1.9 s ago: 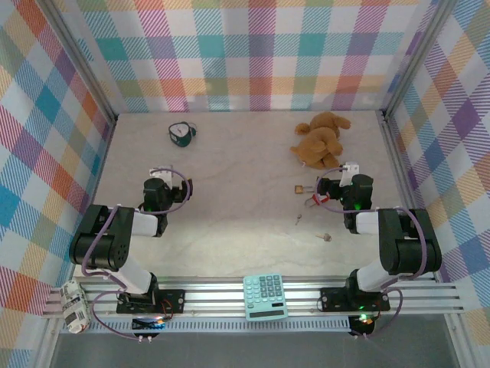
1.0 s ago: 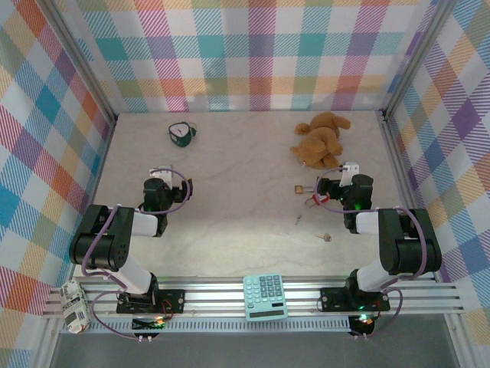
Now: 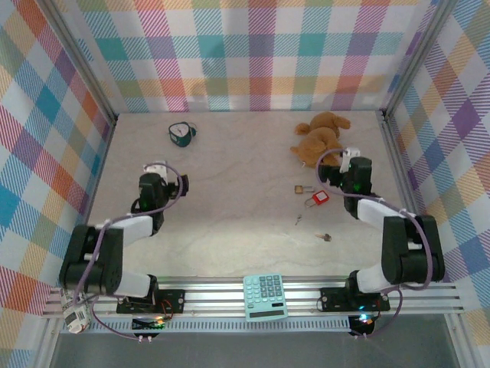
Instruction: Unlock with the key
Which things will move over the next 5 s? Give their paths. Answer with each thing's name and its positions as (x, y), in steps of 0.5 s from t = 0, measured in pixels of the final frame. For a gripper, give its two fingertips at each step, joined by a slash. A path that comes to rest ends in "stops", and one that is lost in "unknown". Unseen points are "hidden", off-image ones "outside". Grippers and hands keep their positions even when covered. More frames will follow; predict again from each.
red padlock: (318, 199) (318, 199) (318, 199) (318, 199) (318, 199) (320, 202) (321, 202) (321, 202) (322, 203) (317, 202) (251, 199)
robot's left gripper: (155, 177)/(181, 175) (124, 163)/(141, 143) (151, 178)/(164, 162) (174, 193)/(188, 178) (178, 193)/(192, 179) (179, 194)/(193, 181) (180, 195)/(194, 181) (182, 195)/(196, 182) (182, 195)/(197, 183) (182, 196)/(197, 182) (175, 196)/(191, 183)
robot's right gripper: (323, 166)/(348, 167) (352, 151)/(375, 170) (333, 186)/(352, 200) (315, 195)/(330, 207) (314, 195)/(328, 207) (316, 199)/(331, 208) (316, 195)/(330, 203) (318, 195)/(331, 202) (318, 198)/(329, 204) (313, 196)/(323, 201) (247, 192)/(258, 194)

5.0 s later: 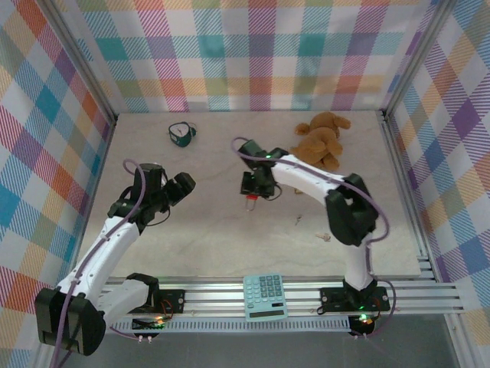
red padlock: (251, 199) (238, 207) stops
robot's left gripper: (175, 196)/(191, 183) (173, 203)/(190, 190) (179, 203)/(198, 189) (200, 190)/(220, 180) (226, 200)/(247, 195) (229, 197)/(249, 192) (232, 194)/(250, 189) stops
robot's right gripper: (248, 192)/(258, 194) (230, 205)/(244, 207) (226, 194)/(246, 196) (266, 198)/(284, 198) (319, 237)/(328, 241) (325, 238)/(330, 240) (324, 234)/(331, 236) (323, 234)/(329, 236) (323, 235)/(329, 236) (325, 236)/(327, 236) (323, 230)/(325, 231)

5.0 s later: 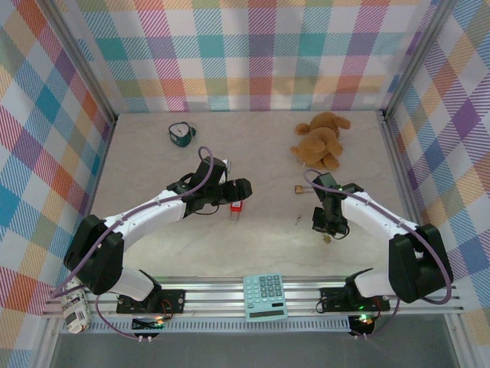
silver key with ring: (326, 238) (327, 238) (336, 240) (339, 240) (331, 237) (316, 231) (325, 234) (323, 234) (320, 234) stops
robot's right gripper: (323, 230)/(326, 231) (323, 239)/(330, 240) (327, 237)/(327, 237) (328, 231)/(345, 240) (321, 232)/(340, 243) (293, 224)/(311, 231) (314, 230)/(333, 236) (308, 233)/(326, 240) (299, 231)/(316, 237) (311, 225)/(325, 228) (312, 231)/(323, 232)

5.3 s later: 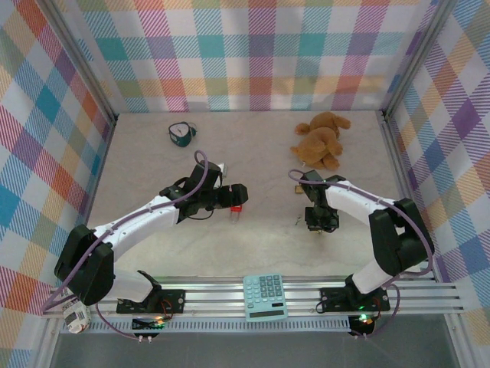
silver key with ring: (318, 230) (317, 227) (305, 214) (282, 197) (268, 194) (261, 192) (256, 192) (254, 194) (252, 197) (250, 200) (250, 195)
robot's left gripper: (227, 199)/(245, 195) (227, 199)/(245, 195) (225, 198)/(245, 199) (248, 200)/(264, 218) (247, 194)/(262, 212) (251, 193)/(262, 207) (253, 191)/(259, 198) (257, 195)/(258, 195) (256, 198)/(256, 198) (251, 205)/(251, 205) (251, 203)/(251, 203)
robot's right gripper: (316, 230)/(322, 230) (317, 229)/(318, 229) (304, 205)/(305, 205) (277, 187)/(278, 187) (271, 186)/(272, 186) (262, 185)/(263, 185) (259, 185)/(260, 185) (261, 186)/(262, 186) (261, 183)/(262, 183) (261, 181)/(274, 180) (263, 193)/(273, 187)

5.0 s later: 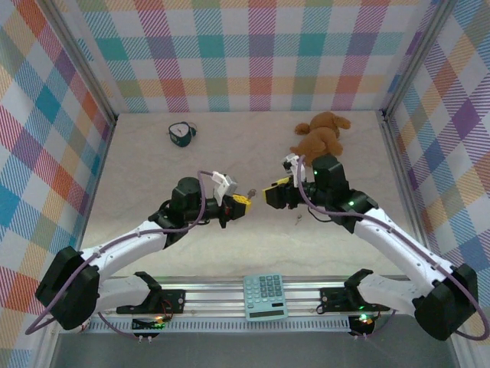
silver key with ring: (250, 195) (254, 197) (256, 199) (257, 199) (257, 199) (258, 199) (259, 197) (260, 195) (266, 193) (273, 195) (280, 198)
robot's left gripper: (251, 203)/(251, 203) (256, 204)/(256, 204) (257, 206)/(257, 206) (258, 206)/(258, 206) (258, 206)/(258, 207) (259, 205)/(259, 205) (259, 201)/(259, 201) (258, 196)/(259, 201) (225, 173)/(239, 183) (218, 177)/(228, 179) (224, 200)/(240, 204)
robot's right gripper: (263, 193)/(272, 187) (253, 192)/(257, 187) (254, 192)/(255, 190) (255, 192)/(256, 190) (256, 193)/(256, 192) (257, 192)/(257, 191) (257, 192)/(257, 191) (259, 191)/(260, 190) (267, 185)/(268, 184) (273, 191)/(274, 190) (280, 195)/(281, 194)

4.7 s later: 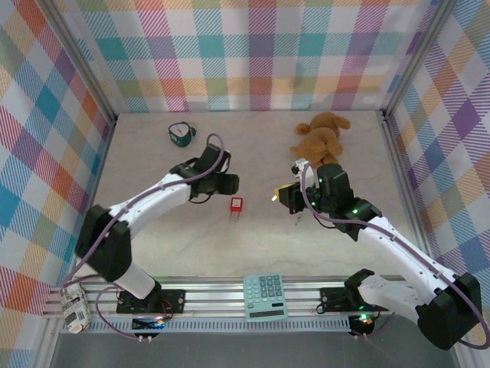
red padlock: (236, 208) (236, 208) (234, 207) (232, 207) (228, 208) (237, 207) (253, 203) (261, 202) stops
robot's left gripper: (218, 182)/(234, 184) (224, 203)/(239, 207) (228, 206)/(241, 210) (225, 206)/(237, 210) (226, 206)/(235, 209) (231, 201)/(239, 205) (252, 201)/(259, 209) (258, 202)/(265, 210) stops
robot's right gripper: (276, 192)/(278, 191) (282, 194)/(284, 194) (284, 196)/(285, 195) (284, 195)/(285, 195) (285, 197)/(286, 197) (283, 195)/(284, 195) (281, 190)/(282, 190) (277, 190)/(278, 189) (274, 189)/(276, 189) (272, 191)/(273, 191) (269, 191)/(270, 191)

